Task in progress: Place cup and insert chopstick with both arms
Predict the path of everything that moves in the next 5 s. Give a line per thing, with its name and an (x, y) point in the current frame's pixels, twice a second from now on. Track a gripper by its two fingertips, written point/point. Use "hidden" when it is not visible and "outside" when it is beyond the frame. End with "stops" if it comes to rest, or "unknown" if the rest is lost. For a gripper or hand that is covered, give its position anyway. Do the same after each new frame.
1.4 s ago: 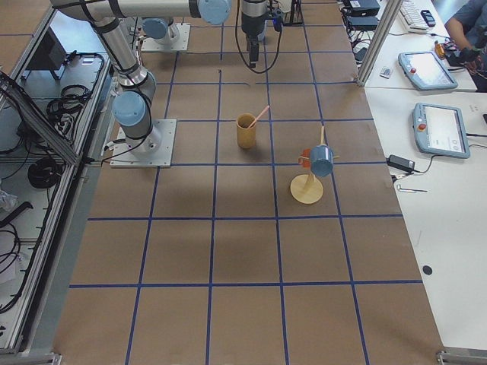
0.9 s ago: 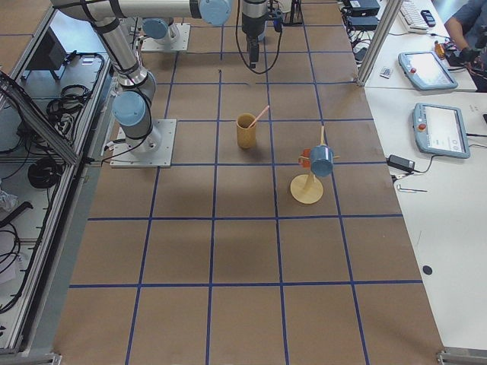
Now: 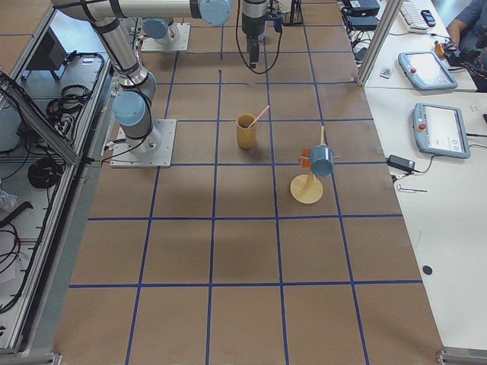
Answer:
pink chopstick: (254, 122) (254, 122) (254, 122) (254, 122) (254, 122) (254, 122) (254, 123) (254, 123) (254, 123) (255, 118) (257, 112)
light blue cup: (259, 33) (259, 33) (259, 33) (259, 33) hidden hidden hidden hidden (280, 35) (285, 47) (291, 60)
left gripper: (253, 68)/(253, 63) (253, 68)/(253, 63) (253, 68)/(253, 63) (255, 74)/(255, 69) (262, 90)/(261, 85) (268, 106)/(267, 100) (267, 111)/(267, 106) (265, 113)/(265, 110) (263, 115)/(263, 113) (264, 110)/(264, 108) (266, 104)/(266, 101)
right gripper: outside outside outside outside outside outside outside outside (279, 27)/(279, 24) (282, 39)/(284, 37) (287, 53)/(289, 51)

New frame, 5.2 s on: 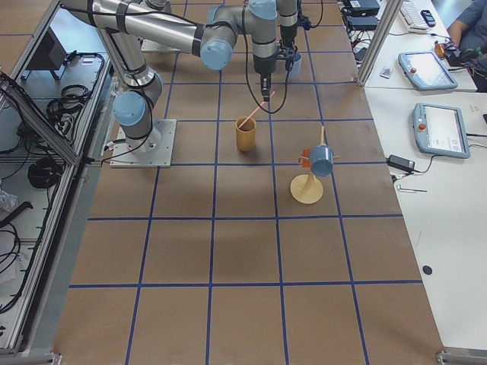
pink chopstick: (257, 109) (266, 95) (276, 81) (287, 59) (292, 51) (295, 47) (299, 42) (300, 50) (301, 58) (302, 66) (302, 66)
left gripper: (266, 101)/(266, 99) (277, 85)/(277, 82) (287, 68)/(287, 66) (295, 48)/(294, 46) (298, 40)/(297, 38) (300, 35)/(300, 32) (303, 29)/(302, 27) (297, 36)/(297, 33) (292, 43)/(291, 39) (286, 50)/(285, 46) (270, 58)/(270, 54)

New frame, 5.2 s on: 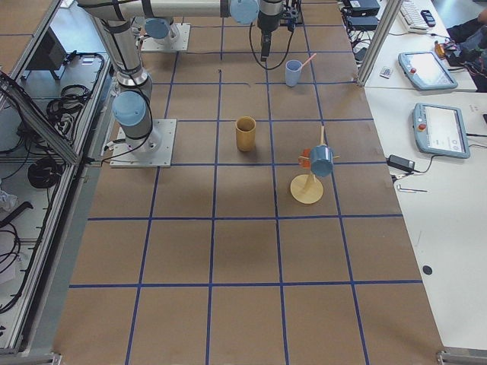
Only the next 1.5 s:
left gripper: (263, 62)/(263, 57) (259, 64)/(259, 60) (254, 67)/(254, 62) (250, 69)/(250, 65)

